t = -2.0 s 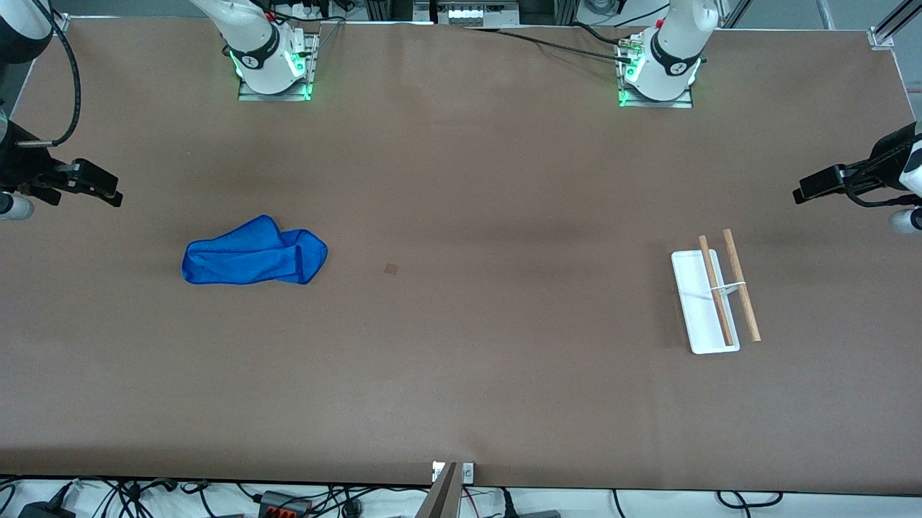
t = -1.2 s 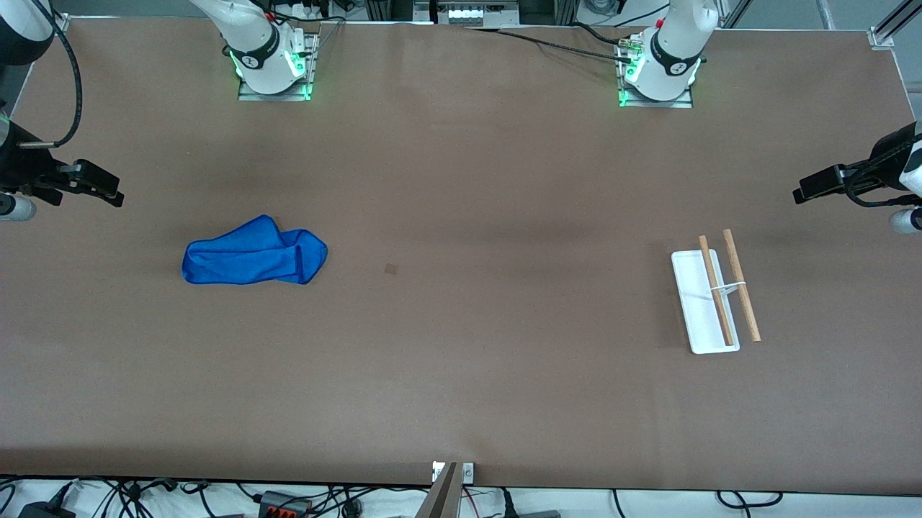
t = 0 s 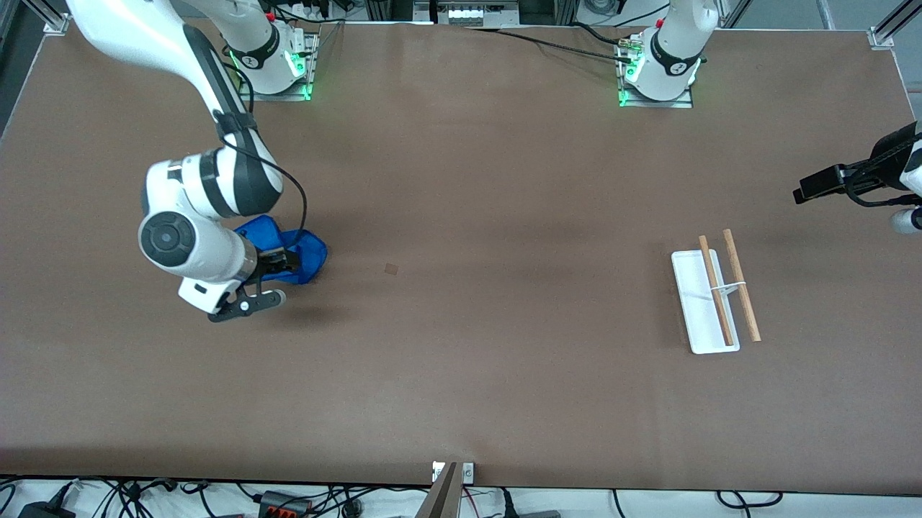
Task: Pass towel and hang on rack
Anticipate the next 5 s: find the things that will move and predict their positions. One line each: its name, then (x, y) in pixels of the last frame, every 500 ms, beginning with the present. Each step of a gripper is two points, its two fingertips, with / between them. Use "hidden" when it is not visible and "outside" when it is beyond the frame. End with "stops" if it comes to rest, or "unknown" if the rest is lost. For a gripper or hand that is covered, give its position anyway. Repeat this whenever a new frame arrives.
blue towel: (256, 256) (256, 256) (256, 256) (256, 256) (256, 256) (281, 260) (351, 270) (427, 249) (492, 222) (542, 223) (561, 220)
robot's left gripper: (797, 198)/(850, 190) (796, 198)/(850, 190) (796, 198)/(850, 190) (796, 198)/(850, 190) (796, 198)/(850, 190) (796, 198)/(850, 190) (795, 198)/(848, 191) (796, 198)/(849, 191) (795, 202)/(847, 194) (774, 210)/(825, 205) (726, 233)/(768, 252)
robot's right gripper: (248, 280)/(290, 269) (268, 289)/(301, 276) (280, 285)/(307, 274) (285, 284)/(304, 275) (289, 282)/(302, 275) (297, 282)/(297, 282) (324, 272)/(325, 272) (408, 219)/(409, 219) (506, 192)/(507, 191) (561, 189)/(562, 188) (590, 185)/(590, 184)

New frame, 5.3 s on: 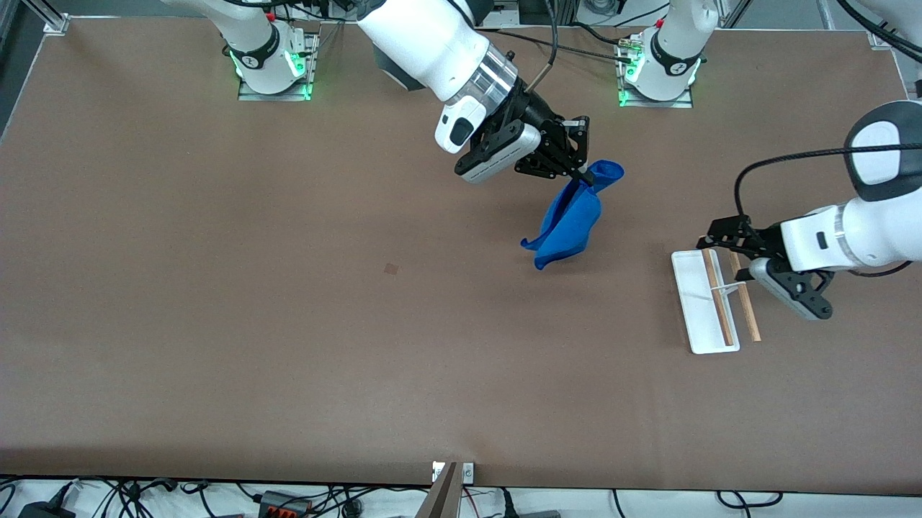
blue towel: (572, 219) (571, 219) (573, 218) (574, 217) (577, 216) (580, 215) (581, 214) (581, 214) (580, 214) (574, 228) (599, 250)
robot's left gripper: (699, 245)/(734, 274) (655, 246)/(675, 287) (626, 237)/(632, 282) (597, 235)/(599, 281) (588, 231)/(588, 273) (612, 224)/(611, 267) (605, 210)/(603, 252) (585, 213)/(584, 254) (563, 223)/(563, 253) (563, 242)/(563, 243) (597, 253)/(597, 254)
robot's right gripper: (590, 184)/(591, 183) (591, 184)/(591, 183) (591, 183)/(592, 183) (599, 180)/(600, 179) (601, 179)/(602, 178) (603, 179)/(603, 178) (603, 179)/(604, 178) (603, 179)/(604, 179) (602, 181)/(603, 180) (599, 183)/(605, 180) (564, 204)/(605, 185)

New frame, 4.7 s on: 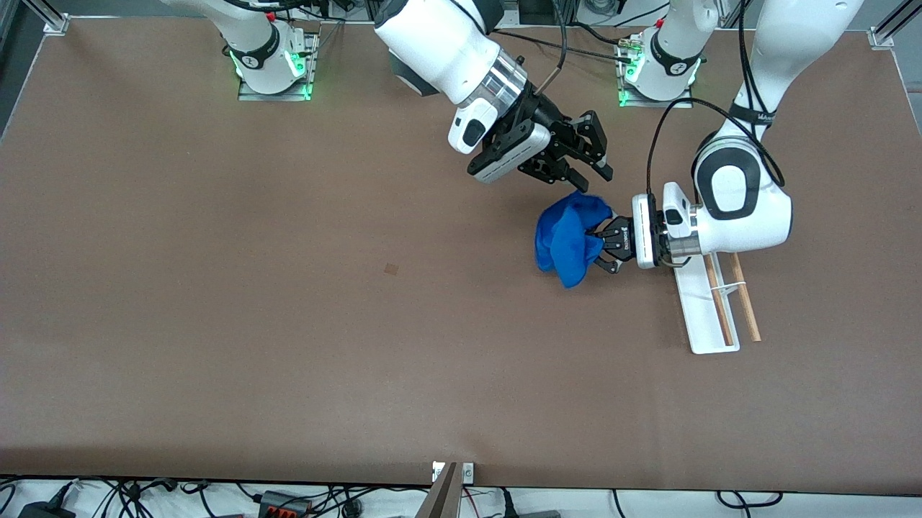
blue towel: (571, 237) (621, 259) (687, 249) (738, 243) (745, 219) (750, 198) (741, 224) (732, 249) (726, 273) (735, 283) (739, 293)
robot's left gripper: (567, 246)/(567, 247) (628, 252)/(629, 254) (701, 240)/(701, 241) (762, 222)/(763, 223) (767, 191)/(768, 191) (760, 173)/(761, 173) (734, 231)/(735, 231) (731, 245)/(732, 245) (728, 257)/(730, 257) (739, 263)/(740, 263) (759, 268)/(760, 268)
robot's right gripper: (588, 189)/(610, 178) (532, 225)/(579, 208) (425, 250)/(475, 244) (289, 274)/(339, 275) (159, 262)/(213, 263) (55, 235)/(114, 235) (59, 223)/(117, 223) (67, 202)/(124, 204) stops

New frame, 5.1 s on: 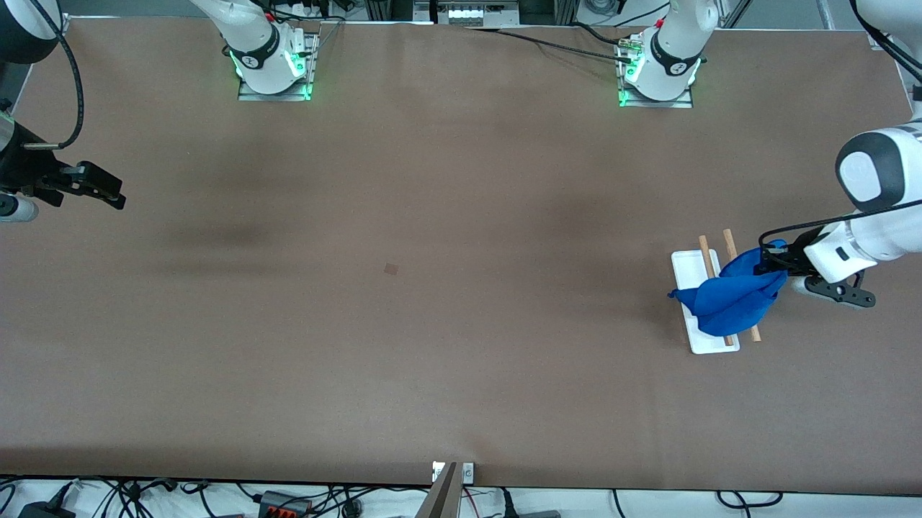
robot's left gripper: (756, 271)/(757, 272) (765, 277)/(766, 277) (761, 281)/(762, 282) (757, 279)/(773, 285) (759, 274)/(799, 290) (772, 258)/(813, 277) (796, 226)/(841, 241) (802, 208)/(855, 215) (799, 201)/(852, 201) (803, 195)/(859, 194) (803, 195)/(859, 194)

